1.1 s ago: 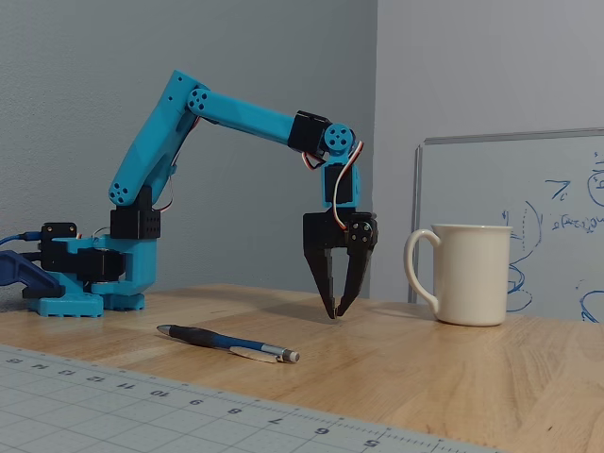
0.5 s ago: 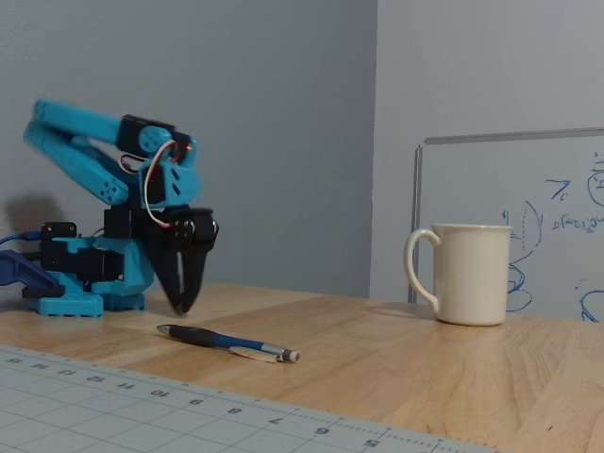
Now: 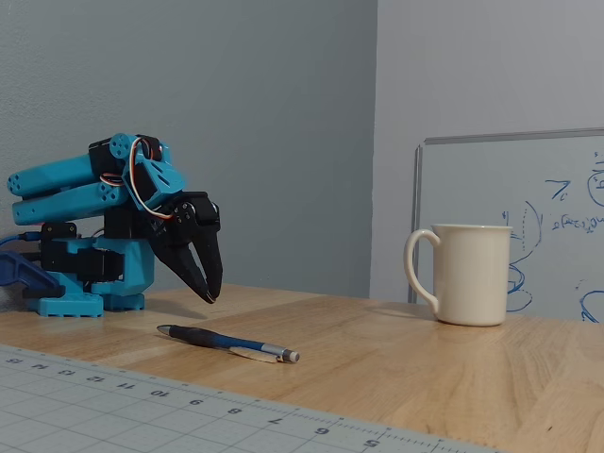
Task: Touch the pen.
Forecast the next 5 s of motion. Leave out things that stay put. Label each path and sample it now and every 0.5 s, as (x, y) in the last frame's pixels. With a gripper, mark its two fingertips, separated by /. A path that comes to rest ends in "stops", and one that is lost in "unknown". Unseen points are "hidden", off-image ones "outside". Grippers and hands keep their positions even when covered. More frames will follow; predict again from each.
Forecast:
black robot gripper: (210, 303)/(214, 299) (210, 303)/(214, 299) (210, 303)/(214, 299) (210, 303)/(214, 299) (210, 303)/(214, 299) (210, 303)/(214, 299) (221, 277)/(225, 274) (232, 252)/(235, 249) (239, 249)/(242, 247) (231, 324)/(235, 322) (220, 335)/(224, 334)

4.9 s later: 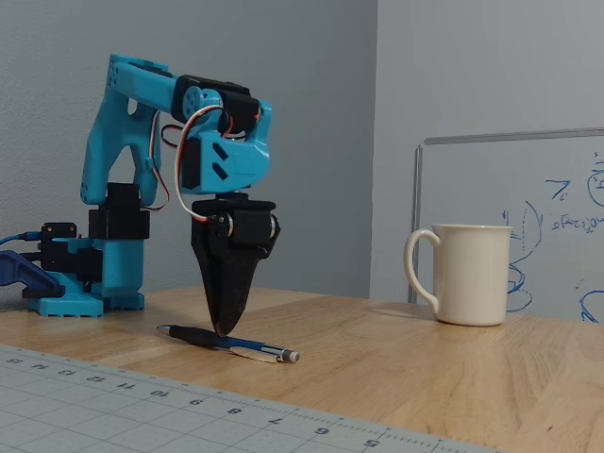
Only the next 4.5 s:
blue and black pen: (228, 344) (228, 344) (242, 341) (253, 337) stops
black robot gripper: (220, 335)/(224, 334) (222, 335)/(226, 334) (225, 348)/(227, 347) (245, 344)/(249, 344) (261, 323)/(264, 320) (265, 322)/(269, 320) (268, 321)/(272, 319) (263, 330)/(266, 328) stops

